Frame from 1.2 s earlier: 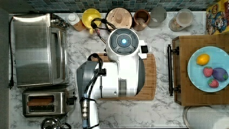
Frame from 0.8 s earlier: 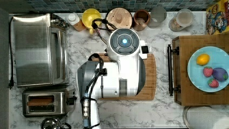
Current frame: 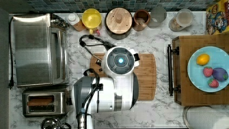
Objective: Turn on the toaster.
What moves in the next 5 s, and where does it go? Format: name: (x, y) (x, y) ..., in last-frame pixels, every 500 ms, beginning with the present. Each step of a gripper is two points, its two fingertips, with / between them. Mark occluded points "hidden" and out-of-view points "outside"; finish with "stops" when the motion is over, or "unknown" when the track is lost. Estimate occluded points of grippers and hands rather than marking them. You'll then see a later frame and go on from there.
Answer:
gripper: (111, 69)/(108, 67) (89, 86)/(85, 85) (70, 95)/(66, 96) (82, 99)/(78, 100) (84, 106)/(80, 107) (78, 104)/(75, 105) (76, 105)/(72, 106) (76, 105)/(73, 106) (75, 102)/(72, 103) (76, 102)/(73, 102) (78, 98)/(75, 98)

